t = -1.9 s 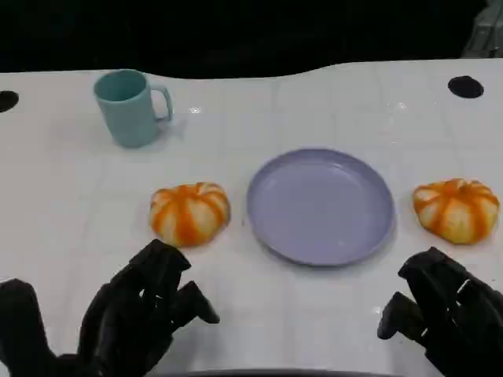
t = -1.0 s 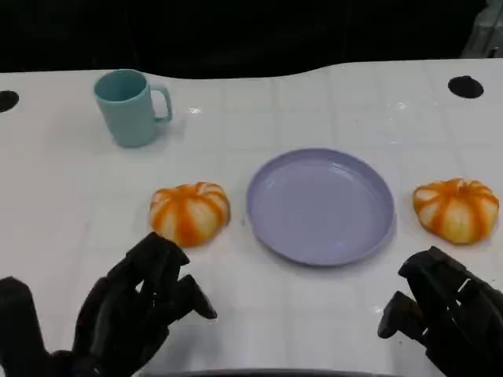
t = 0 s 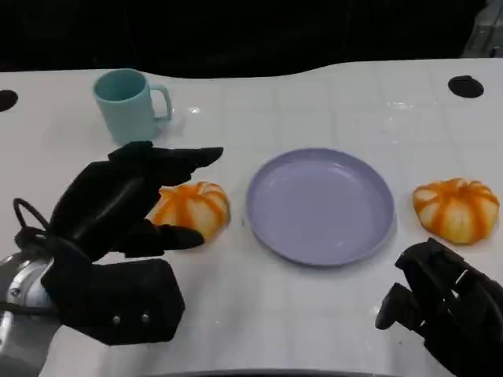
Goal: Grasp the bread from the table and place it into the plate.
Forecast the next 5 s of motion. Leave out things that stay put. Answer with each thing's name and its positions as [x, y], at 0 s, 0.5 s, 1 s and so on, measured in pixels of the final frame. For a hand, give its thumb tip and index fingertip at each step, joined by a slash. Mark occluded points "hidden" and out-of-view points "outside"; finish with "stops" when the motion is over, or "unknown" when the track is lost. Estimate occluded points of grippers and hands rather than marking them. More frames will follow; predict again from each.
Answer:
orange striped bread bun: [189, 214] [189, 214] [189, 214] [189, 214] [191, 211] [193, 207] [193, 207] [193, 209] [195, 187] [197, 159] [218, 139]
hand on the left: [200, 239]/[220, 152] [194, 242]/[212, 158] [193, 238]/[207, 166] [193, 236]/[208, 167] [193, 231]/[207, 171] [193, 227]/[207, 175] [193, 227]/[207, 176] [192, 236]/[212, 185] [198, 217]/[212, 169] [205, 191]/[211, 147] [225, 172]/[230, 130]

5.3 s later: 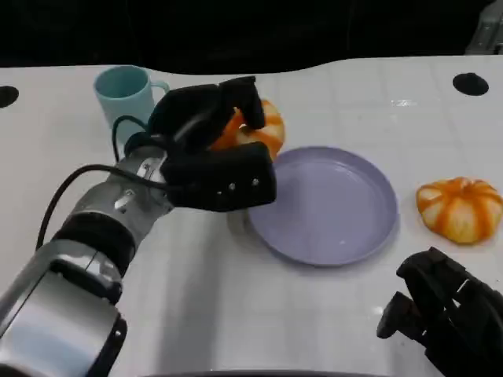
orange striped bread bun: [247, 134] [294, 145] [320, 159] [312, 180] [306, 202] [304, 222] [308, 225] stops
hand on the left: [248, 165]/[258, 126] [288, 171]/[305, 135] [311, 185]/[332, 152] [313, 200]/[336, 161] [316, 212]/[339, 160] [321, 203]/[341, 124] [327, 169]/[332, 97] [304, 140]/[309, 94] [269, 205]/[253, 151] [238, 265]/[210, 208] [221, 302]/[188, 247]

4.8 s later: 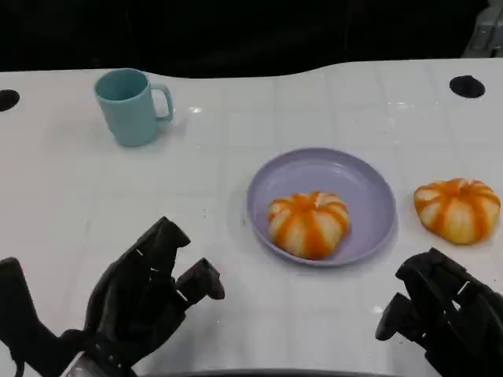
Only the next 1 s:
hand on the left: [221, 296]/[187, 241] [222, 311]/[190, 257] [224, 315]/[192, 261]

